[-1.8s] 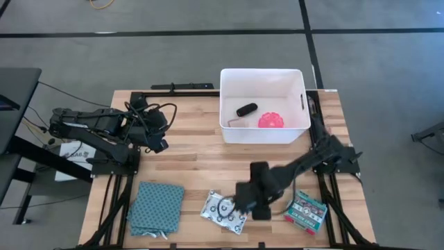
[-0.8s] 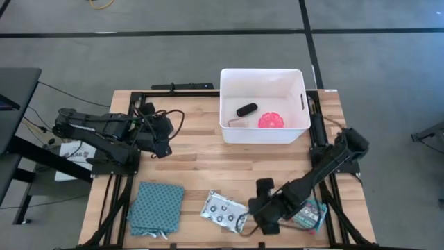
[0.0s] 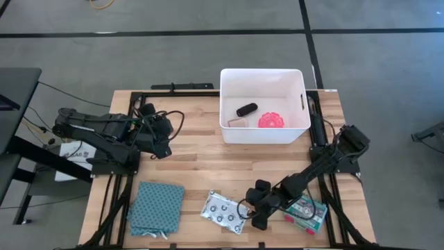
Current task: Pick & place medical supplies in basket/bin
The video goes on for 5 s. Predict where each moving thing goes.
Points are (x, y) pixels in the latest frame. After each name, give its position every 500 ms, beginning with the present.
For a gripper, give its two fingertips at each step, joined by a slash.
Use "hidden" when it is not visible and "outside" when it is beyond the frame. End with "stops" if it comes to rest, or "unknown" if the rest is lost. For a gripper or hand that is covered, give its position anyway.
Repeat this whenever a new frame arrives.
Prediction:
white patterned packet: (224, 212) (224, 212) (222, 212) (219, 209) (214, 207) (218, 195) (227, 184) (234, 170) (237, 152) (239, 131) (241, 110)
robot's right gripper: (247, 215)/(249, 203) (246, 214)/(248, 202) (241, 209)/(244, 198) (236, 195)/(236, 194) (225, 189)/(225, 189) (232, 177)/(232, 177) (235, 173)/(235, 173) (236, 168)/(236, 168) (247, 134)/(247, 134) (268, 82)/(268, 82) (251, 90)/(251, 90)

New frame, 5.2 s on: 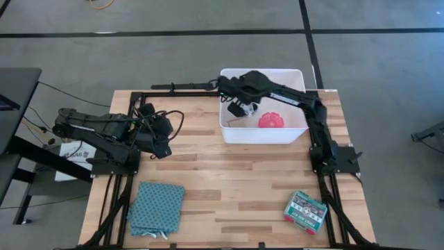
robot's left gripper: (168, 123)/(171, 130) (167, 123)/(170, 130) (168, 123)/(171, 130) (168, 123)/(171, 131) (167, 136)/(169, 144) (164, 137)/(166, 144) (164, 137)/(166, 144) (164, 136)/(166, 144) (165, 130)/(167, 138) stops
robot's right gripper: (247, 95)/(247, 95) (244, 101)/(246, 99) (242, 105)/(245, 98) (247, 108)/(253, 101) (252, 143)/(256, 133) (266, 179)/(270, 168) (293, 214)/(298, 205) (289, 233)/(295, 228) (291, 235)/(297, 230) (297, 248)/(301, 240) (297, 234)/(302, 228)

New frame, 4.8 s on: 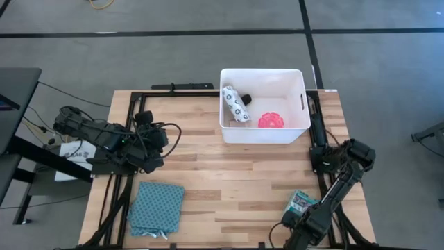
teal and pink box: (305, 212) (305, 211) (305, 210) (303, 210) (298, 205) (251, 187) (235, 149) (243, 111) (256, 95) (260, 93) (265, 91)
robot's right gripper: (302, 241)/(306, 233) (298, 234)/(302, 227) (297, 231)/(301, 225) (292, 229)/(295, 223) (290, 218)/(290, 218) (249, 204)/(249, 204) (227, 166)/(227, 166) (242, 126)/(242, 126) (256, 99)/(256, 99) (258, 93)/(259, 93) (251, 94)/(252, 94)

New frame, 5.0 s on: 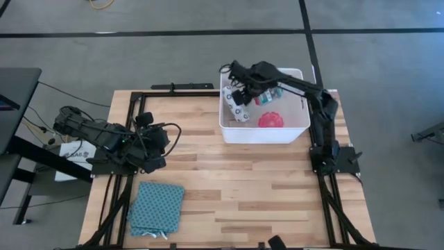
teal and pink box: (265, 91) (267, 104) (261, 101) (263, 108) stops
robot's left gripper: (167, 132)/(169, 140) (167, 132)/(169, 140) (167, 132)/(169, 140) (167, 132)/(169, 140) (163, 122)/(166, 129) (152, 126)/(154, 134) (164, 158)/(163, 167) (159, 159)/(156, 168) (161, 163)/(159, 171) (166, 154)/(165, 162) (171, 145)/(171, 153)
robot's right gripper: (251, 94)/(252, 94) (255, 111)/(258, 109) (250, 107)/(254, 101) (252, 92)/(259, 86) (266, 106)/(270, 99) (287, 144)/(289, 136) (281, 171)/(283, 163) (278, 203)/(276, 195) (284, 175)/(282, 167) (283, 156)/(283, 148) (279, 150)/(278, 142)

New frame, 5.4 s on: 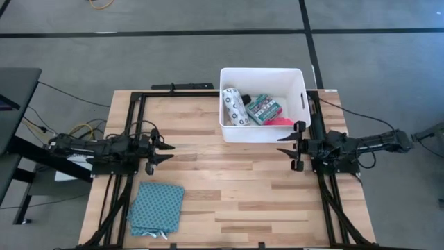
robot's right gripper: (276, 147)/(276, 140) (276, 148)/(276, 141) (277, 148)/(277, 141) (280, 156)/(279, 149) (279, 159)/(278, 151) stops

